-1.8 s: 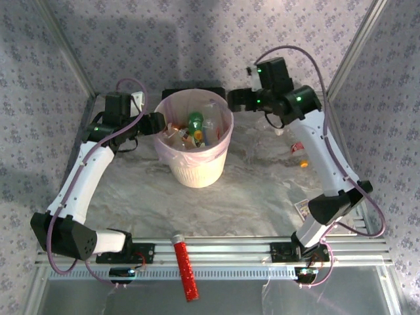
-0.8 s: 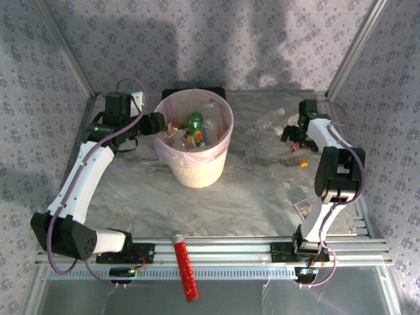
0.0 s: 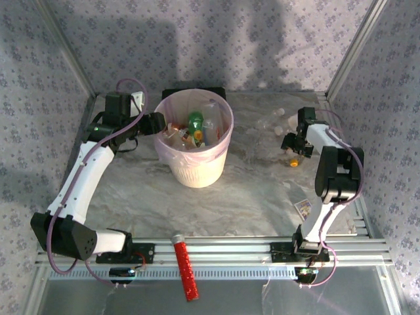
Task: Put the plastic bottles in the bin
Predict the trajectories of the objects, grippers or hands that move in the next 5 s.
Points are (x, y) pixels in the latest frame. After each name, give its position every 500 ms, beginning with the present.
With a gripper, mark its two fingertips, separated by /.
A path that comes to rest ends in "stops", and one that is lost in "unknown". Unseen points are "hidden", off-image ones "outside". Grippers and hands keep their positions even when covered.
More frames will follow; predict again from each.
red-label bottle with yellow cap: (294, 144) (293, 144) (295, 143) (295, 130) (272, 103) (207, 101) (184, 120) (183, 125) stops
robot's right gripper: (287, 148)/(302, 154) (284, 143)/(302, 150) (286, 151)/(299, 157) (290, 140)/(302, 144) (267, 112)/(280, 114) (199, 112)/(212, 109) (183, 124)/(201, 120) (207, 112)/(230, 109) (275, 113)/(296, 125) (289, 115)/(304, 130) (286, 122)/(298, 134)

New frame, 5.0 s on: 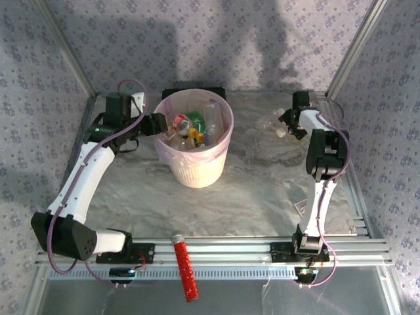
white-label bottle with white cap: (297, 122) (303, 125) (264, 93) (239, 99) (214, 106) (193, 110) (191, 108) stops
robot's right gripper: (286, 122)/(298, 134) (291, 129)/(301, 138) (253, 108)/(267, 112) (210, 108)/(226, 106) (196, 121)/(218, 114) (196, 119)/(211, 114) (193, 119)/(209, 114) (197, 116)/(219, 109) (236, 96)/(261, 100) (259, 111)/(278, 122) (259, 117)/(275, 127)

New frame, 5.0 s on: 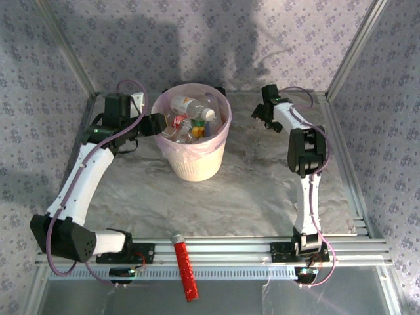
clear unlabelled bottle: (269, 119) (268, 121) (270, 91) (212, 93) (181, 115) (176, 128) stops
robot's left gripper: (149, 124)/(163, 121) (149, 124)/(163, 122) (149, 124)/(163, 122) (148, 121)/(162, 119) (141, 118)/(154, 115) (142, 118)/(155, 115) (142, 117)/(155, 114) (133, 118)/(151, 114) (110, 142)/(135, 136) (111, 154)/(135, 149) (119, 153)/(141, 150)
robot's right gripper: (259, 117)/(276, 127) (263, 125)/(273, 130) (262, 102)/(273, 106) (207, 100)/(219, 97) (176, 126)/(191, 119) (175, 126)/(193, 117) (179, 124)/(195, 116) (195, 106)/(216, 98) (254, 120)/(278, 120) (275, 146)/(299, 147) (275, 152)/(298, 152)

